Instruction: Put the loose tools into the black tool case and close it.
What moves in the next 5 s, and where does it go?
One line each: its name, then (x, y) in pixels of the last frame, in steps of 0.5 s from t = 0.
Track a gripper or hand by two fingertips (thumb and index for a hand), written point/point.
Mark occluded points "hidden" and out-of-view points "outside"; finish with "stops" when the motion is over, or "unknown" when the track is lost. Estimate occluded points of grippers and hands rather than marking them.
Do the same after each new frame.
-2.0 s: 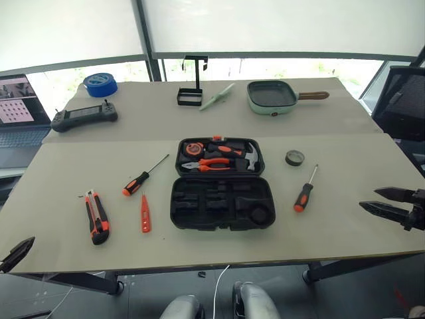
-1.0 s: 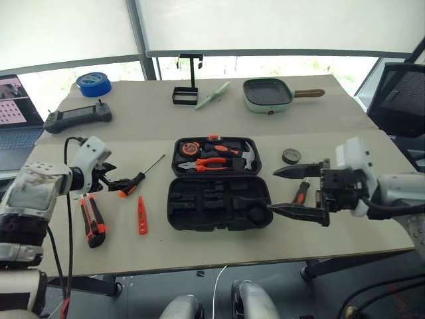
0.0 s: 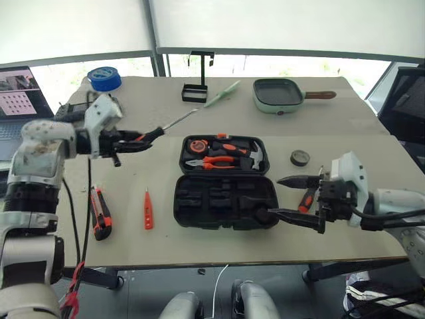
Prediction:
black and orange screwdriver: (154, 135) (208, 177) (210, 181) (210, 182) (214, 182) (210, 181) (208, 181) (207, 181) (204, 182) (198, 183) (202, 181)
black and orange screwdriver: (309, 194) (306, 192) (309, 194) (309, 194) (312, 196) (309, 194) (306, 192) (307, 192) (299, 182) (272, 165) (235, 187)
orange voltage tester pen: (148, 211) (146, 211) (149, 209) (149, 209) (153, 207) (149, 209) (147, 210) (146, 211) (142, 213) (137, 216) (141, 214)
orange and black utility knife: (100, 213) (98, 214) (101, 211) (101, 211) (106, 209) (102, 211) (99, 213) (98, 215) (94, 218) (88, 222) (92, 219)
black electrical tape roll: (299, 158) (296, 157) (300, 158) (300, 158) (303, 159) (300, 158) (296, 158) (292, 157) (283, 155) (276, 153) (282, 153)
black tool case: (225, 183) (222, 183) (226, 182) (226, 182) (228, 181) (226, 181) (223, 180) (223, 181) (219, 181) (213, 181) (218, 181)
left gripper: (152, 146)/(146, 135) (206, 180)/(205, 173) (207, 184)/(207, 177) (214, 183)/(213, 178) (218, 187)/(217, 182) (215, 178)/(215, 164) (207, 186)/(209, 156) (210, 196)/(212, 163) (206, 198)/(208, 166) (195, 207)/(197, 176) (193, 207)/(195, 176)
right gripper: (268, 211)/(276, 181) (282, 213)/(294, 188) (284, 209)/(298, 184) (283, 208)/(297, 184) (282, 211)/(297, 186) (304, 216)/(326, 199) (315, 211)/(342, 205) (298, 193)/(317, 191) (295, 189)/(302, 183) (271, 174)/(276, 164) (240, 189)/(241, 180)
human hand: outside outside outside (424, 163)/(420, 169) (422, 156)/(415, 161) (422, 149)/(412, 156) (422, 147)/(410, 156) outside outside outside (413, 162)/(418, 169)

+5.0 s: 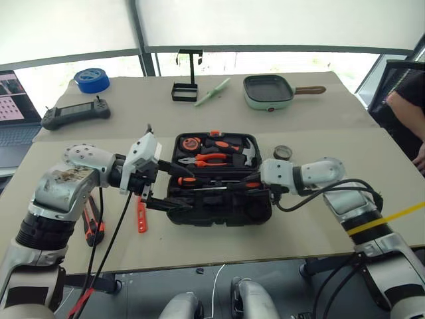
orange voltage tester pen: (141, 214) (141, 212) (141, 212) (141, 212) (137, 215) (143, 211) (140, 214) (141, 212) (135, 212) (155, 162) (199, 193)
left gripper: (193, 207)/(195, 176) (195, 203)/(197, 171) (196, 201)/(197, 169) (195, 199)/(197, 168) (188, 201)/(173, 173) (100, 240)/(76, 222) (141, 209)/(117, 203) (151, 215)/(136, 208) (141, 216)/(137, 210) (155, 167)/(152, 161) (191, 197)/(193, 189)
right gripper: (240, 189)/(241, 180) (238, 200)/(238, 171) (226, 178)/(227, 169) (222, 190)/(223, 185) (214, 177)/(217, 171) (238, 201)/(235, 167) (232, 203)/(232, 167) (222, 208)/(226, 172) (223, 209)/(227, 172) (244, 225)/(246, 189) (244, 221)/(253, 186)

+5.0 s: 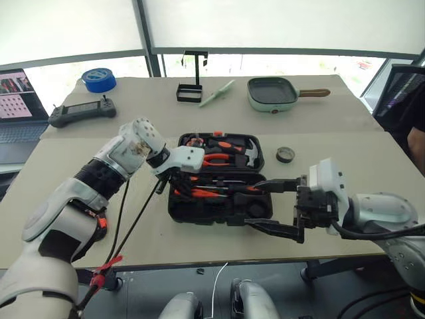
orange and black utility knife: (96, 214) hidden hidden (100, 213) (100, 212) (98, 214) (90, 221) (92, 219) (94, 217) (90, 217) (137, 171)
left gripper: (191, 197)/(193, 189) (196, 198)/(198, 190) (197, 196)/(203, 182) (209, 178)/(206, 164) (208, 187)/(206, 182) (196, 191)/(194, 185) (159, 181)/(152, 169) (123, 203)/(106, 197) (102, 215)/(81, 220) (101, 214)/(85, 213) (143, 178)/(135, 166)
right gripper: (244, 221)/(253, 186) (243, 218)/(252, 184) (241, 215)/(252, 182) (242, 216)/(253, 185) (244, 215)/(255, 184) (243, 213)/(254, 182) (234, 207)/(244, 174) (228, 213)/(231, 180) (223, 217)/(222, 183) (221, 223)/(222, 188) (235, 223)/(238, 189)

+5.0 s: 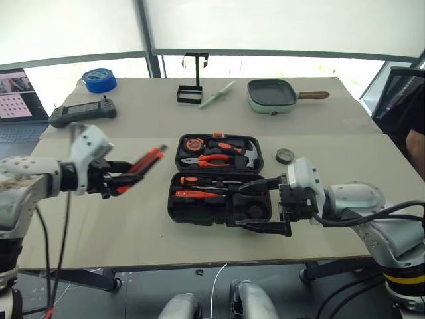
orange and black utility knife: (137, 171) (200, 194) (208, 209) (210, 209) (209, 209) (208, 211) (213, 209) stops
left gripper: (143, 178)/(135, 166) (190, 203)/(194, 187) (198, 215)/(200, 201) (204, 225)/(207, 196) (198, 200)/(201, 188) (184, 207)/(188, 200) (189, 203)/(192, 198) (195, 213)/(199, 207) (193, 213)/(197, 208) (200, 206)/(203, 202) (204, 208)/(208, 204)
right gripper: (235, 223)/(238, 189) (239, 221)/(246, 189) (240, 219)/(248, 189) (239, 218)/(250, 187) (239, 219)/(250, 187) (236, 221)/(247, 190) (237, 221)/(248, 190) stops

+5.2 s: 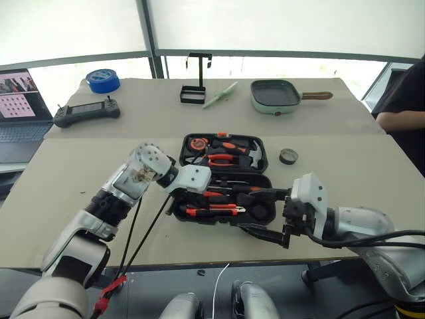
black and orange screwdriver: (209, 180) (209, 180) (209, 181) (207, 181) (204, 180) (201, 180) (198, 181) (200, 180) (204, 179) stops
black and orange screwdriver: (241, 189) (241, 189) (241, 189) (240, 189) (236, 188) (233, 188) (230, 188) (232, 188) (236, 187) stops
orange voltage tester pen: (203, 193) (204, 193) (204, 193) (202, 193) (198, 193) (195, 193) (193, 194) (195, 194) (198, 193) stops
orange and black utility knife: (212, 210) (212, 210) (212, 210) (210, 210) (206, 210) (204, 211) (202, 211) (203, 210) (207, 209) stops
black electrical tape roll: (288, 156) (289, 157) (289, 157) (287, 156) (283, 154) (280, 153) (277, 153) (270, 165) (255, 194) (259, 207) (258, 209)
black tool case: (224, 180) (224, 180) (224, 181) (222, 180) (218, 180) (216, 180) (214, 180) (215, 180) (219, 179) stops
left gripper: (205, 209)/(209, 205) (204, 213)/(209, 209) (205, 200)/(207, 194) (205, 182)/(203, 163) (201, 203)/(199, 168) (202, 200)/(198, 165) (202, 201)/(198, 166) (200, 210)/(198, 175) (194, 225)/(195, 190) (194, 221)/(197, 187) (183, 205)/(185, 180)
right gripper: (237, 225)/(248, 193) (237, 226)/(249, 195) (251, 224)/(264, 194) (284, 203)/(299, 178) (289, 174)/(302, 152) (276, 170)/(283, 148) (271, 165)/(277, 148) (267, 172)/(270, 165) (255, 205)/(257, 197) (260, 223)/(260, 207) (269, 218)/(264, 196)

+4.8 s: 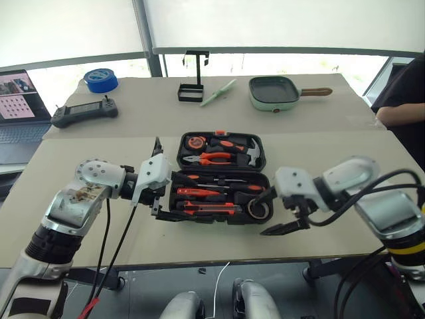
black and orange screwdriver: (207, 179) (207, 179) (208, 190) (209, 201) (209, 201) (211, 207) (211, 207) (209, 207) (209, 208) (218, 185) (220, 189)
black and orange screwdriver: (238, 188) (238, 188) (241, 200) (243, 211) (244, 212) (246, 217) (247, 217) (246, 217) (246, 217) (251, 190) (253, 194)
orange voltage tester pen: (201, 192) (201, 192) (201, 204) (202, 217) (203, 217) (205, 223) (205, 223) (203, 223) (203, 225) (214, 200) (215, 201)
orange and black utility knife: (209, 209) (209, 209) (210, 220) (211, 236) (212, 237) (214, 243) (216, 244) (214, 243) (214, 245) (225, 216) (225, 217)
black electrical tape roll: (258, 209) (258, 209) (263, 221) (266, 237) (267, 237) (270, 243) (272, 243) (269, 243) (270, 241) (276, 211) (278, 213)
black tool case: (221, 179) (221, 179) (223, 190) (225, 201) (226, 201) (228, 205) (230, 207) (228, 206) (228, 206) (236, 173) (238, 177)
left gripper: (193, 217)/(198, 183) (161, 179)/(159, 174) (167, 202)/(166, 196) (173, 222)/(172, 217) (173, 205)/(172, 201) (172, 217)/(171, 214) (195, 177)/(184, 172) (188, 175)/(185, 171) (180, 175)/(179, 171) (185, 153)/(184, 148) (188, 161)/(186, 156)
right gripper: (260, 233)/(252, 203) (286, 187)/(290, 182) (283, 209)/(285, 204) (279, 230)/(280, 225) (282, 213)/(284, 210) (284, 219)/(286, 216) (263, 181)/(279, 171) (262, 178)/(268, 175) (268, 177)/(270, 173) (276, 152)/(277, 146) (282, 164)/(284, 158)

